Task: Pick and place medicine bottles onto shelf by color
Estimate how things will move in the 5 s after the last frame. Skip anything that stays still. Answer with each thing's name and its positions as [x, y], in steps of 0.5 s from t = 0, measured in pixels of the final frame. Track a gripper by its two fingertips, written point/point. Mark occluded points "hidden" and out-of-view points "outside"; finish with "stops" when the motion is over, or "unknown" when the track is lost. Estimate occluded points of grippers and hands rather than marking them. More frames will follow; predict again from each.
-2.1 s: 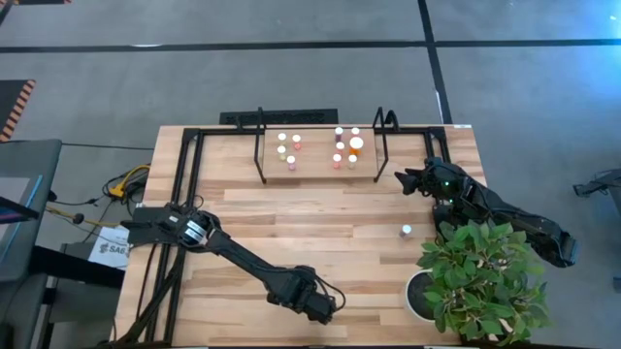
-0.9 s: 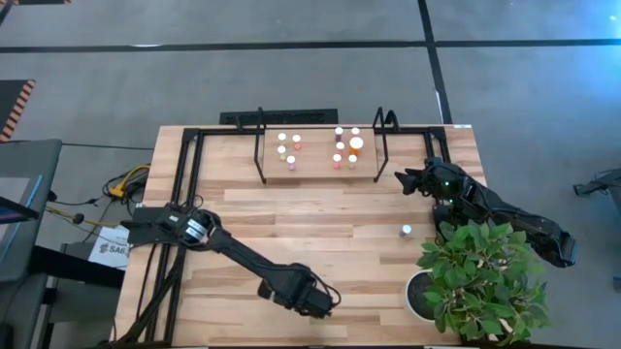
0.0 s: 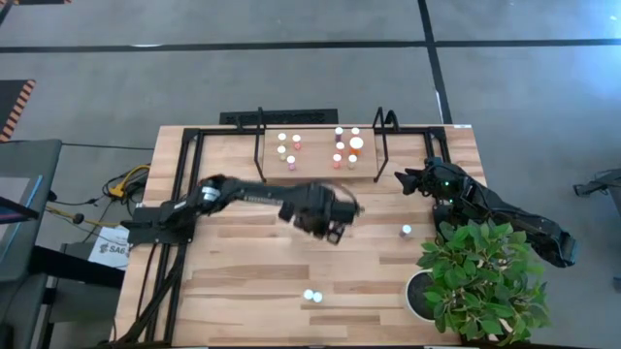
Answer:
robot's left gripper: [309, 228]/[315, 231] [308, 186]/[314, 188] [299, 155]/[304, 158] [298, 152]/[302, 155] [298, 156]/[301, 159] [297, 154]/[301, 158] [297, 154]/[300, 158] [297, 155]/[301, 159] [295, 156]/[300, 162] [294, 153]/[302, 161] [292, 146]/[302, 157]

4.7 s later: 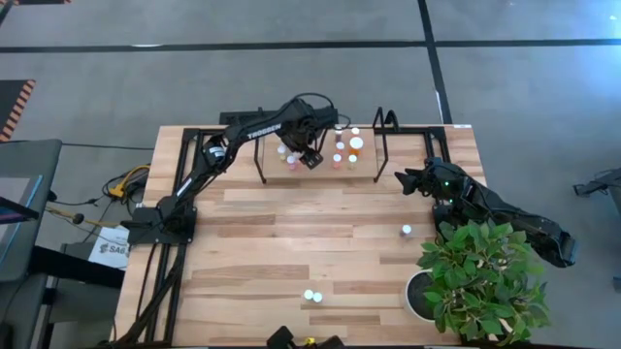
robot's left gripper: [293, 150]/[302, 160] [290, 145]/[301, 156] [296, 138]/[308, 149] [320, 168]/[333, 179] [327, 206]/[340, 221] [305, 274]/[313, 293] [306, 293]/[309, 315] [308, 283]/[311, 303] [310, 282]/[314, 302] [311, 278]/[314, 293] [306, 277]/[308, 286]

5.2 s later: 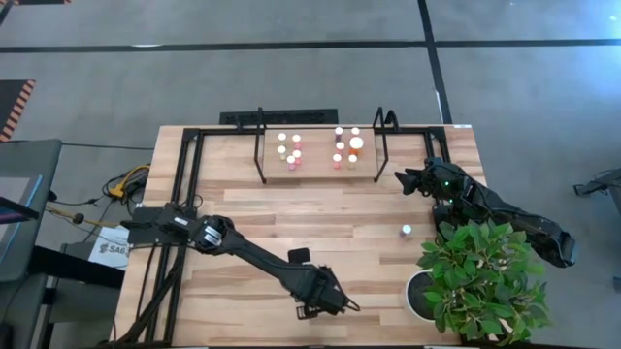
robot's left gripper: [304, 276]/[305, 284] [314, 250]/[315, 259] [315, 211]/[318, 218] [310, 187]/[314, 192] [308, 170]/[311, 176] [315, 158]/[318, 164] [312, 146]/[315, 152] [308, 139]/[310, 145] [308, 137]/[311, 143] stops

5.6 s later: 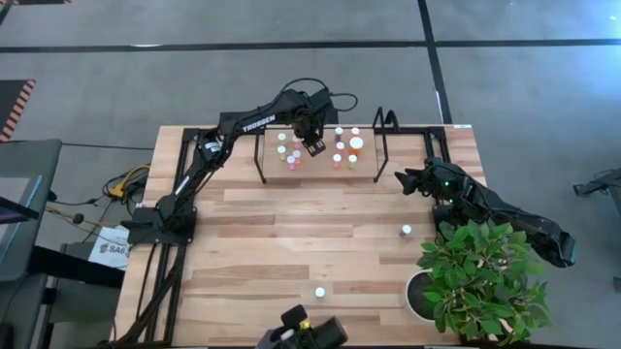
robot's left gripper: [307, 137]/[310, 142] [306, 140]/[309, 145] [307, 139]/[310, 144] [305, 136]/[309, 141] [303, 133]/[307, 138] [301, 132]/[308, 141] [297, 123]/[308, 135] [314, 138]/[327, 153] [337, 204]/[352, 223] [331, 253]/[347, 272] [325, 278]/[338, 299]

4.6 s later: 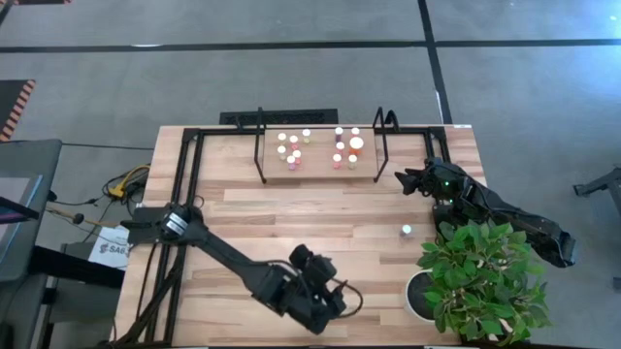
small white-capped bottle: hidden [320, 293] [320, 293] [320, 293] [320, 293] [319, 290] [318, 286] [319, 283] [321, 280] [324, 262] hidden
robot's left gripper: [332, 257]/[347, 276] [320, 285]/[333, 308] [303, 291]/[316, 314] [315, 281]/[325, 302] [323, 280]/[333, 301] [321, 274]/[331, 294] [325, 277]/[330, 285] [331, 272]/[334, 276] [331, 274]/[334, 279] [333, 254]/[336, 258] [337, 200]/[341, 203]

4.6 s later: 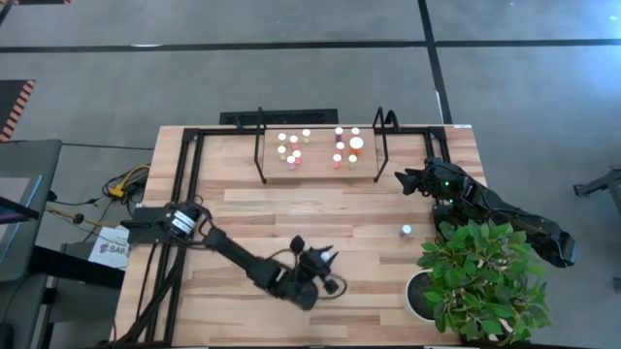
robot's left gripper: [334, 245]/[338, 249] [335, 185]/[339, 188] [325, 147]/[329, 149] [325, 141]/[329, 142] [323, 138]/[327, 139] [320, 138]/[324, 139] [322, 139]/[326, 140] [323, 144]/[328, 146] [323, 143]/[327, 144] [326, 142]/[330, 144] [324, 148]/[328, 149]

